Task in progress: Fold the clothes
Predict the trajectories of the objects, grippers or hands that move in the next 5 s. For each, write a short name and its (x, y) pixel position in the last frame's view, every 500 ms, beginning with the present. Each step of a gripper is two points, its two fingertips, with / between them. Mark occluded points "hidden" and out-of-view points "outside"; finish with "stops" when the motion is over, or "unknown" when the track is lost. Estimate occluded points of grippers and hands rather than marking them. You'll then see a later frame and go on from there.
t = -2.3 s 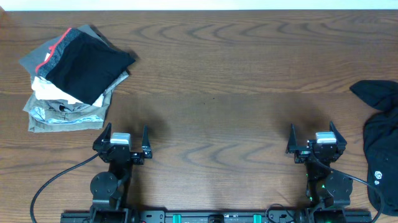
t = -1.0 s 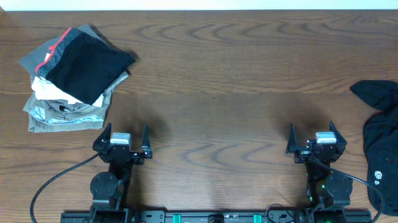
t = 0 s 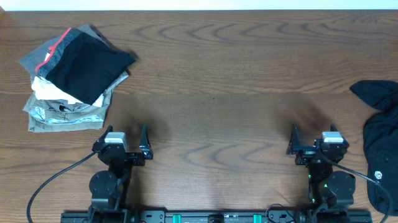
black t-shirt with white logo: (384, 139) (384, 139) (384, 139) (384, 139) (383, 136) (352, 122) (295, 100) (283, 86) (274, 76) stops
robot's left gripper: (113, 127)/(145, 127) (106, 114)/(141, 113) (107, 106)/(141, 105) (108, 107)/(142, 105) (108, 107)/(142, 105) (106, 100)/(141, 99) (109, 99)/(143, 98) (130, 97)/(162, 99) (179, 98)/(206, 106) (203, 100)/(227, 109) (213, 99)/(227, 103)
robot's right gripper: (295, 125)/(330, 126) (304, 120)/(342, 122) (307, 111)/(343, 115) (361, 131)/(386, 150) (372, 154)/(375, 156) (328, 119)/(328, 119) (266, 68)/(268, 69) (281, 71)/(298, 74) (304, 72)/(326, 74) (314, 73)/(340, 75) (316, 78)/(337, 79)

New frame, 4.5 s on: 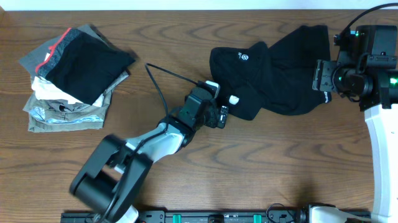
black t-shirt with white logo: (274, 76) (274, 76) (260, 78) (241, 80) (238, 81) (238, 81) (238, 81) (225, 92) (217, 98) stops
robot's left gripper: (203, 100)/(227, 109) (213, 99)/(227, 103) (210, 102)/(210, 102) (134, 81)/(160, 78) (182, 102)/(208, 106) (219, 108)/(243, 117) (227, 110)/(231, 112) (193, 121)/(194, 121) (157, 119)/(171, 117) (165, 133)/(183, 131) (186, 127)/(187, 127)
robot's right gripper: (314, 73)/(340, 75) (316, 78)/(337, 79) (316, 80)/(336, 81) (316, 80)/(337, 82) (316, 81)/(337, 83) (315, 83)/(337, 85) (315, 84)/(337, 85) (314, 84)/(337, 86) (305, 90)/(326, 92) stops

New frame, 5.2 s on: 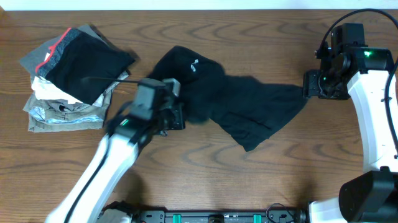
black t-shirt with white logo: (218, 98) (217, 108) (216, 110) (216, 110) (216, 110) (223, 89) (215, 97) (233, 98) (242, 43) (238, 44) (239, 77)
robot's left gripper: (186, 111)/(186, 111) (172, 100)/(172, 101) (166, 103)/(167, 103) (167, 105)/(168, 105) (168, 100)/(168, 100) (146, 68)/(147, 68) (120, 72)/(121, 72) (150, 36)/(151, 36) outside (159, 58)/(160, 58) (174, 121)/(174, 121)
robot's right gripper: (303, 91)/(325, 93) (292, 94)/(314, 94) (270, 93)/(287, 93) (265, 92)/(275, 92) (272, 97)/(272, 97) (337, 51)/(337, 51) (373, 63)/(373, 63) (356, 50)/(356, 50) (384, 8)/(384, 8) (358, 69)/(358, 69) (335, 113)/(335, 113)

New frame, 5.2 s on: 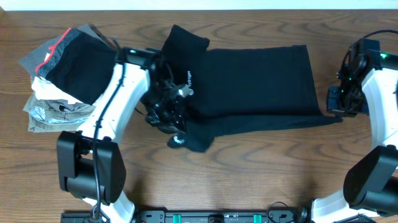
black t-shirt with white logo: (239, 90) (242, 96) (245, 101) (246, 103) (246, 103) (246, 103) (245, 103) (241, 99) stops
robot's left gripper: (185, 133)/(186, 133) (189, 144)/(195, 146) (178, 134)/(193, 137) (150, 103)/(167, 101) (156, 115)/(173, 116) (161, 115)/(174, 116) (165, 116)/(166, 116) (131, 84)/(148, 83) (145, 115)/(160, 112) (172, 132)/(187, 131) (188, 145)/(203, 143)
robot's right gripper: (339, 115)/(339, 115) (355, 120)/(355, 120) (364, 123)/(365, 123) (364, 122)/(364, 123) (363, 122)/(363, 122) stops

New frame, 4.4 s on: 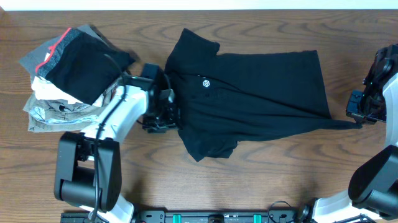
black t-shirt with white logo: (241, 97) (241, 97) (242, 97) (242, 98) (241, 99) (240, 94) (240, 90) stops
robot's left gripper: (167, 131)/(182, 129) (185, 146)/(200, 144) (196, 149)/(197, 149) (172, 138)/(173, 138) (167, 143)/(167, 143) (165, 130)/(166, 130) (166, 113)/(166, 113) (168, 102)/(169, 101) (170, 99)/(171, 99) (168, 99)/(169, 99) (164, 99)/(172, 98)
robot's right gripper: (360, 121)/(360, 122) (360, 121)/(360, 122) (360, 121)/(360, 122) (349, 124)/(349, 124) (345, 131)/(345, 131) (345, 123)/(345, 123) (346, 108)/(347, 109) (346, 101)/(347, 101) (337, 103)/(339, 103) (333, 93)/(335, 94) (322, 90)/(334, 93)

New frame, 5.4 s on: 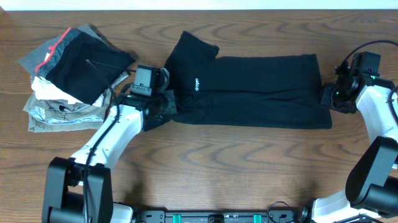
robot's left gripper: (169, 104)/(181, 102) (185, 112)/(197, 112) (188, 111)/(199, 110) (198, 106)/(199, 106) (193, 71)/(205, 70) (178, 100)/(192, 98) (179, 98)/(192, 96) (188, 88)/(189, 88) (172, 63)/(185, 60) (160, 101)/(174, 99) (156, 109)/(171, 107)

